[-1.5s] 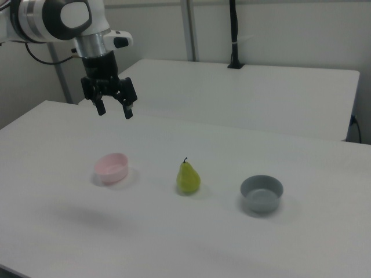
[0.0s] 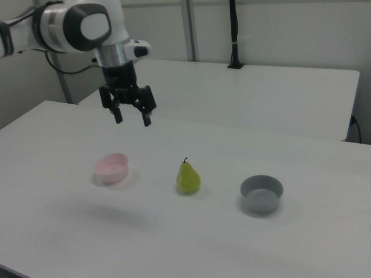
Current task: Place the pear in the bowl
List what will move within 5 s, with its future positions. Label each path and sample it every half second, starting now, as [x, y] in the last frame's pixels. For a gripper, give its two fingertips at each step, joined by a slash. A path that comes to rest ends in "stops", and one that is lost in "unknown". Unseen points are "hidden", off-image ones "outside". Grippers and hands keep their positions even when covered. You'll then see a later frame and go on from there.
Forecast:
green pear: [188, 178] [188, 178] [188, 178] [188, 178] [187, 172] [184, 156] [168, 141] [150, 126] [121, 121] [110, 127] [107, 137]
gripper: [146, 124]/[120, 121] [177, 140]/[151, 138] [192, 163]/[167, 162] [199, 179]/[175, 177] [199, 181]/[178, 180] [197, 163]/[175, 162] [188, 136]/[166, 135] [172, 129]/[150, 129] [135, 124]/[115, 124] [103, 126]/[84, 127] [105, 142]/[87, 142]

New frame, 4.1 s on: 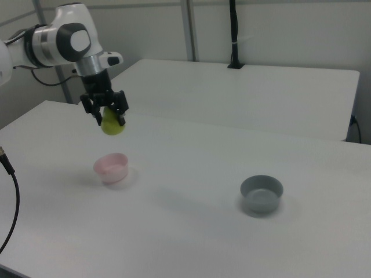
green pear: [112, 120] [109, 130] [106, 139] [104, 148] [107, 152] [111, 156] [113, 160] [113, 162] stops
gripper: [124, 125]/[105, 125] [101, 131]/[83, 131] [108, 146]/[89, 145] [115, 151]/[97, 151] [121, 157]/[103, 156] [123, 161]/[105, 160] [122, 162]/[104, 160] [123, 161]/[103, 159] [121, 147]/[100, 145] [127, 129]/[105, 127] [131, 117]/[105, 115]

